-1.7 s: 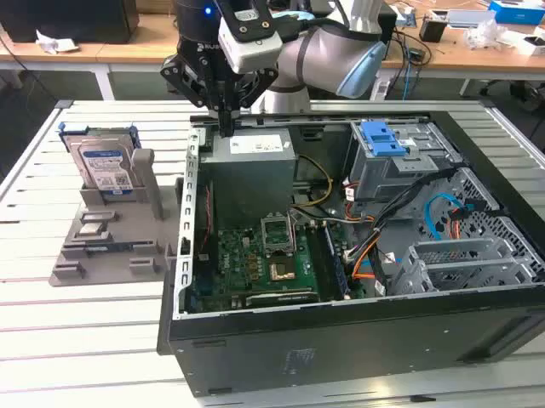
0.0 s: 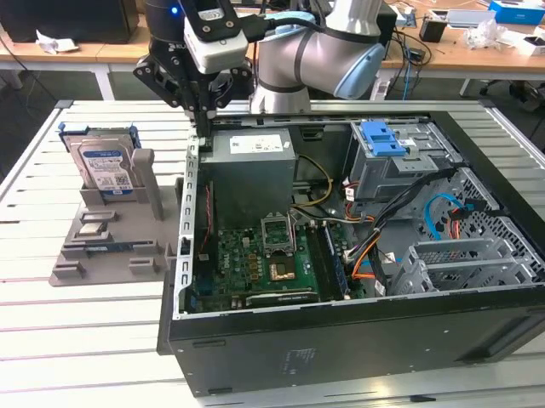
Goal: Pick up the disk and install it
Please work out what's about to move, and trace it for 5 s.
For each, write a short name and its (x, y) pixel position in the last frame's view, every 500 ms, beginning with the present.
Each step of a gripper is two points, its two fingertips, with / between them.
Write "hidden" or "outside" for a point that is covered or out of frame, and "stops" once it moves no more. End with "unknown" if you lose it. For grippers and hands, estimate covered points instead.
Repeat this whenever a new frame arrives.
gripper: (207, 135)/(207, 135) (197, 135)/(196, 135) (184, 135)/(183, 135) (173, 135)/(172, 135) (163, 135)/(162, 135) (151, 135)/(151, 135) (141, 136)/(140, 136) (131, 136)/(131, 136) (123, 136)/(122, 136) (113, 136)/(113, 136) (102, 136)/(102, 136)

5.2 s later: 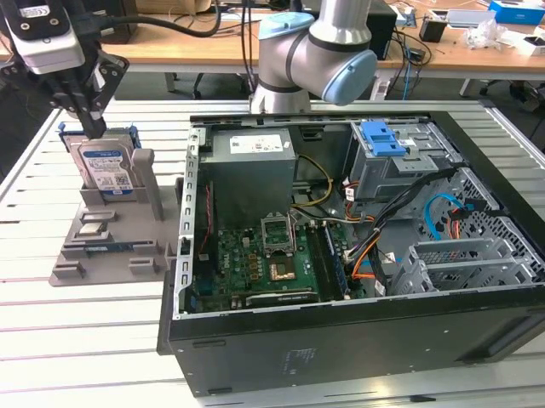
gripper: (100, 136)/(99, 136) (91, 136)/(91, 136) (82, 137)/(82, 137) (73, 137)/(73, 137) (65, 137)/(64, 137) (58, 137)/(58, 137) (51, 137)/(51, 137) (43, 137)/(42, 137) (34, 137)/(33, 137) (24, 138)/(24, 138) (16, 138)/(15, 138)

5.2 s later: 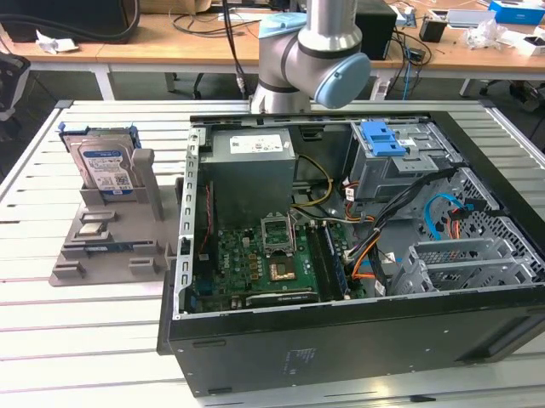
gripper: (13, 138)/(13, 138) (3, 138)/(2, 138) outside outside outside outside (5, 137)/(4, 137) (11, 138)/(10, 138) (15, 140)/(14, 140) (24, 139)/(23, 139) (33, 130)/(33, 130)

